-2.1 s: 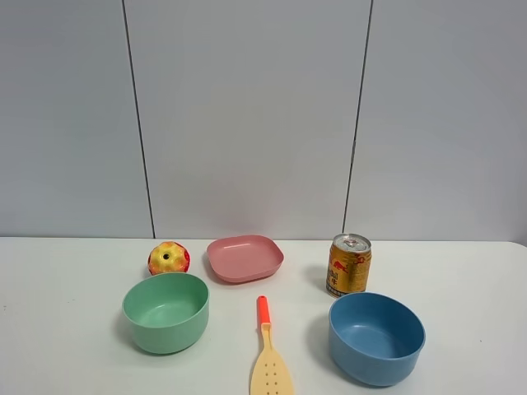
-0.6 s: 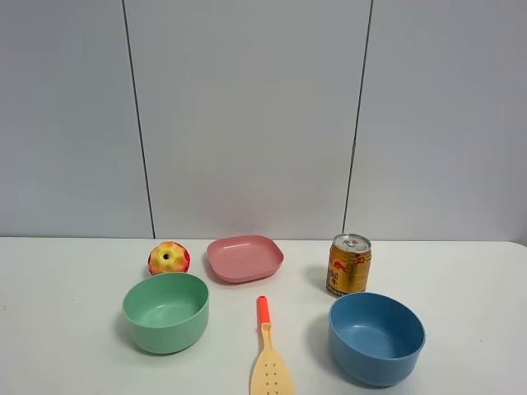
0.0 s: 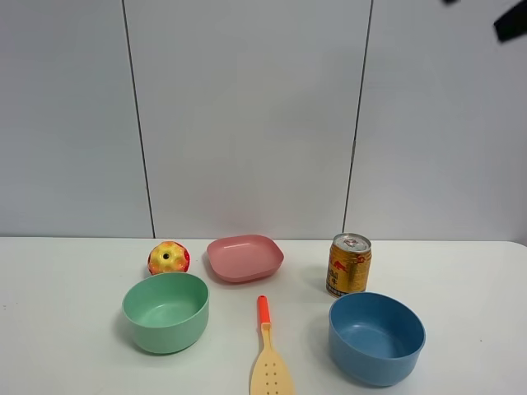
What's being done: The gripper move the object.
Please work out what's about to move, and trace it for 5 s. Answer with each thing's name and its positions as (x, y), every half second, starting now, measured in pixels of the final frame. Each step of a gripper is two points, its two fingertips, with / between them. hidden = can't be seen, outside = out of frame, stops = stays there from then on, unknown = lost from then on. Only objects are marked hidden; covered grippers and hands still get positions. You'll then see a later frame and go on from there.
gold Red Bull can: (349, 266) (349, 266) (349, 266) (349, 266) (349, 266) (349, 266) (349, 266) (349, 266) (350, 266) (357, 247) (359, 195)
black robot gripper: (446, 3)/(499, 39) (385, 173)/(454, 181) (354, 211)/(419, 215) (329, 230)/(390, 237) (321, 241)/(380, 249) (320, 246)/(378, 254) (319, 252)/(376, 259) (320, 261)/(376, 266) (324, 266)/(373, 270) (335, 248)/(380, 249) (333, 195)/(382, 194)

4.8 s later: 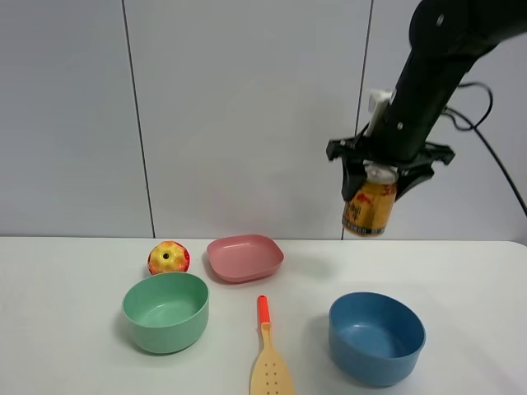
gold Red Bull can: (371, 200) (333, 184) (264, 183) (182, 196) (152, 233) (158, 261) (162, 280) (162, 286) (161, 291) (165, 298) (167, 299)
black robot gripper: (347, 200)/(394, 200) (305, 184)/(359, 180) (234, 184)/(291, 179) (150, 201)/(208, 193) (121, 241)/(176, 227) (130, 269)/(182, 252) (135, 288)/(186, 269) (134, 293)/(184, 272) (133, 298)/(183, 276) (139, 305)/(186, 283) (142, 307)/(190, 284)

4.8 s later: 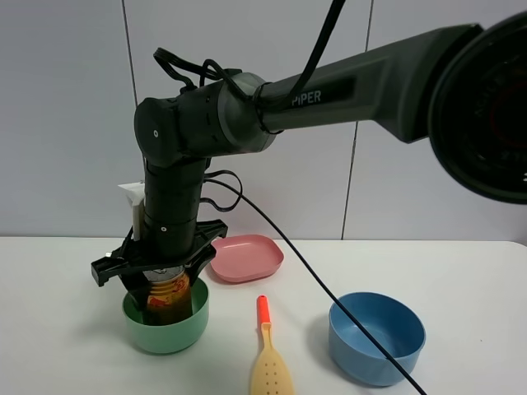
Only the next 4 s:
black robot gripper: (142, 308)/(189, 286) (143, 302)/(192, 278) (144, 187)/(208, 171) outside outside outside outside outside outside

